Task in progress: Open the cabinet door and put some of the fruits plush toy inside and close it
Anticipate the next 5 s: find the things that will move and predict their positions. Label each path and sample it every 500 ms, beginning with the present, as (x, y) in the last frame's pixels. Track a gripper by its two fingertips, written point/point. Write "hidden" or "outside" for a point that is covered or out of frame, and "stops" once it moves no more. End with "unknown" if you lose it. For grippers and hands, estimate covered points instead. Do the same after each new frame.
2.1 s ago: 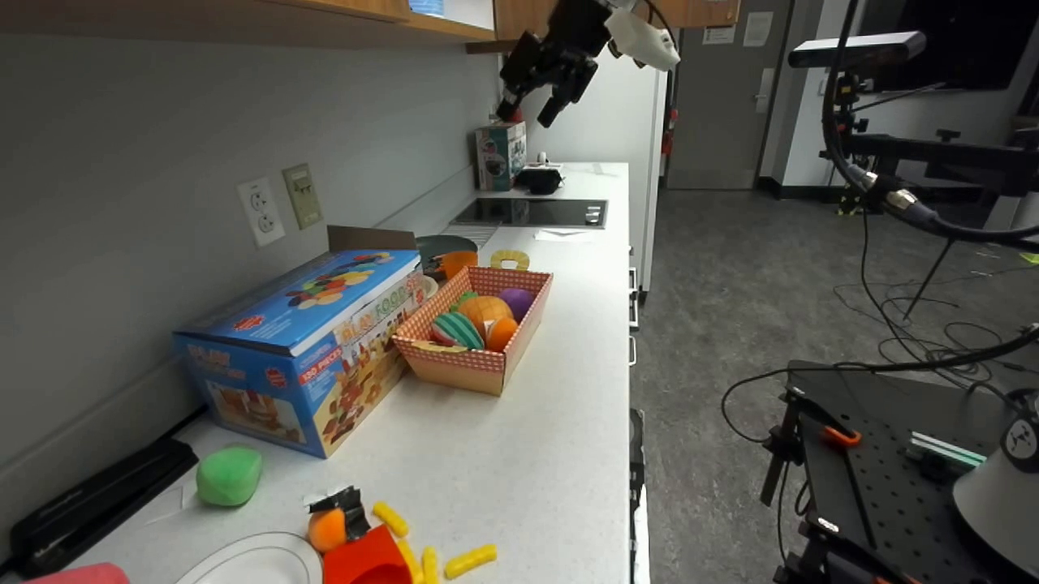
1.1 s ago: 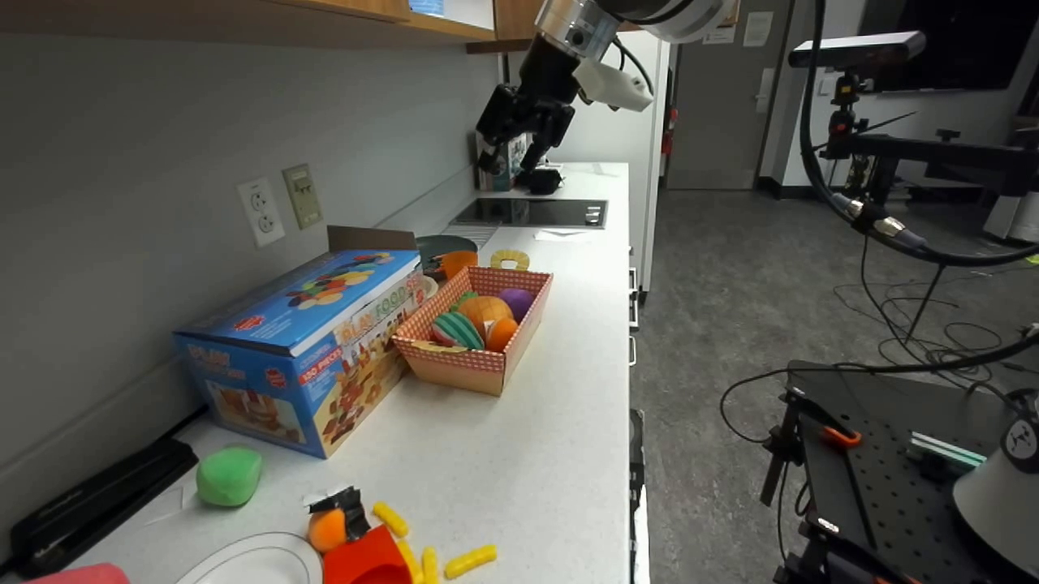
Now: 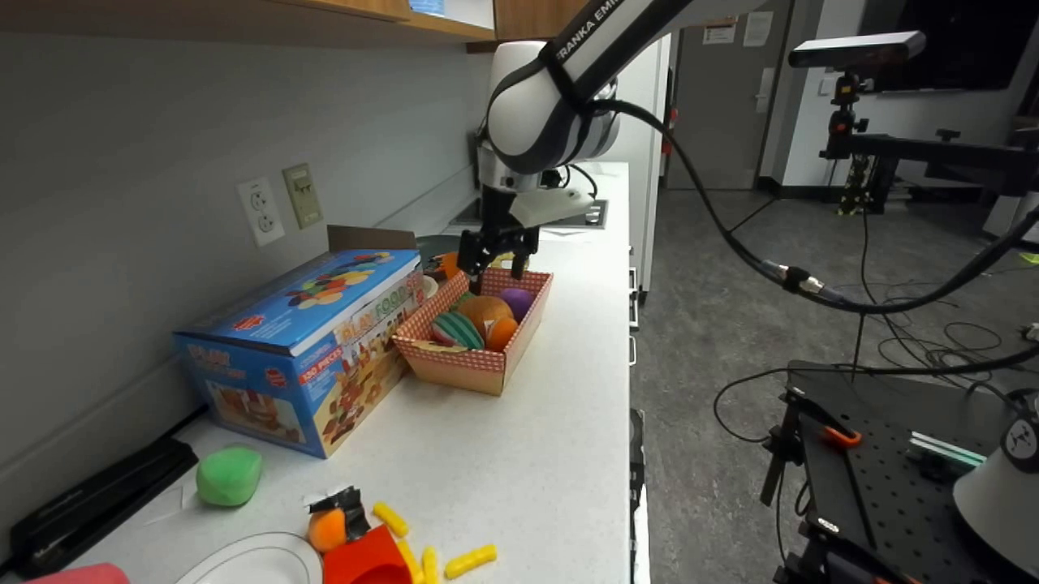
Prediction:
pineapple plush toy: (482, 315) (482, 315) (485, 316) (485, 312) (477, 295) (513, 211) (519, 99) (515, 15) hidden hidden hidden
gripper: (514, 277)/(477, 291) (496, 287)/(459, 302) (510, 298)/(474, 314) (496, 303)/(476, 312) (487, 289)/(480, 292) (521, 207)/(515, 208) (549, 88)/(544, 87) outside outside outside outside

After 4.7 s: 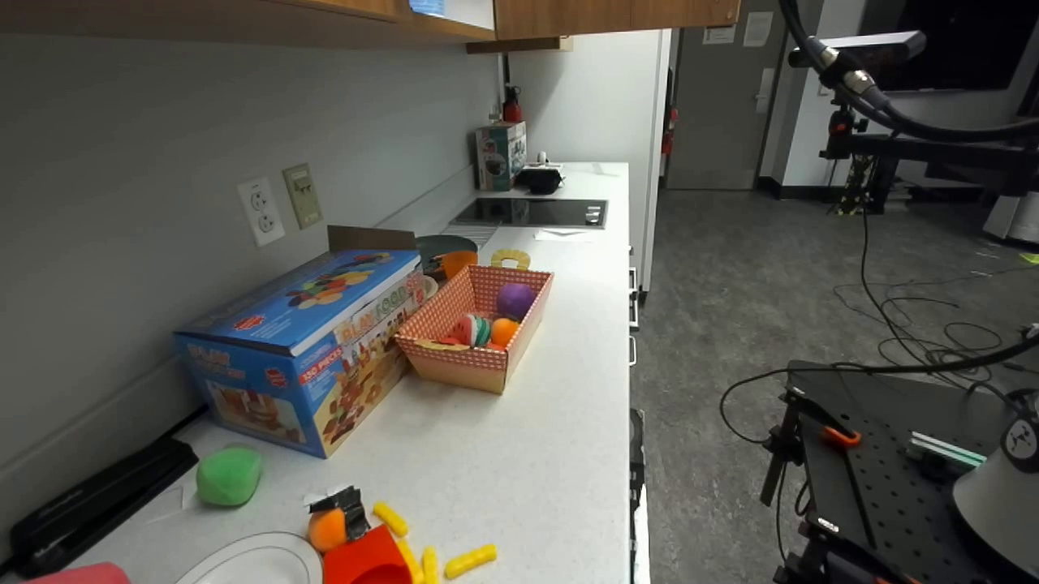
gripper: outside outside outside outside outside (580, 7)/(540, 4) (611, 52)/(575, 51) (626, 41)/(590, 40) outside outside outside

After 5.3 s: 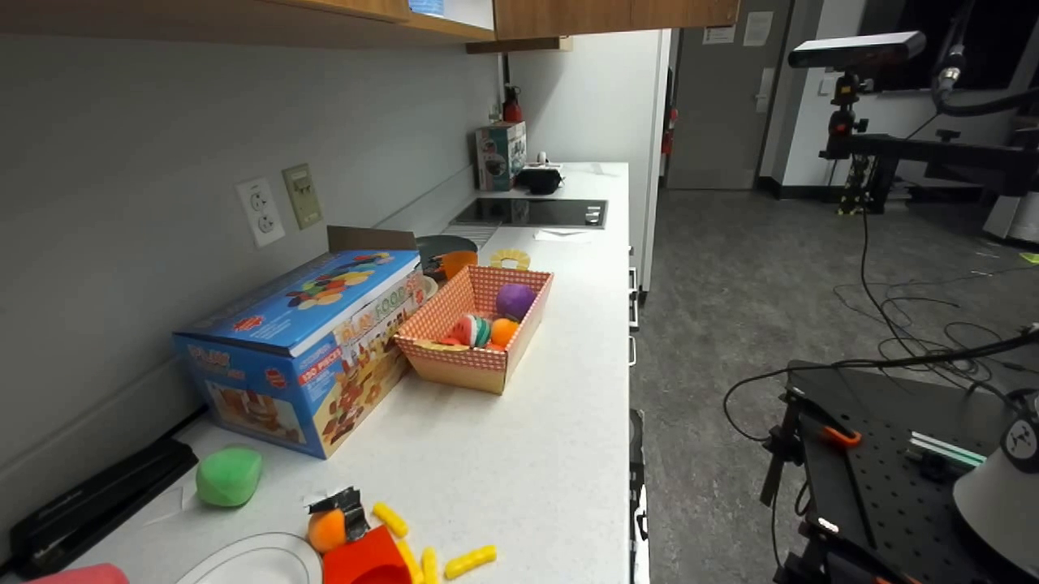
wooden cabinet door: (614, 15) (614, 15) (614, 15) (613, 15) (613, 15) (611, 15) (604, 14) (593, 13) (573, 13) (550, 13) (517, 13)

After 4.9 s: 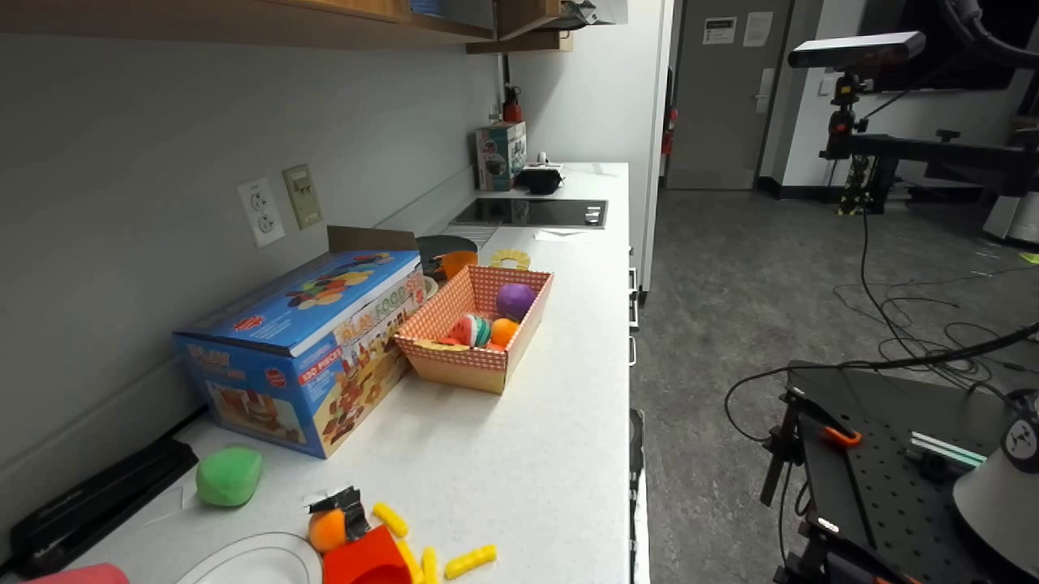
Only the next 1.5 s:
wooden cabinet door: (526, 13) (494, 14) (461, 16) (461, 16)

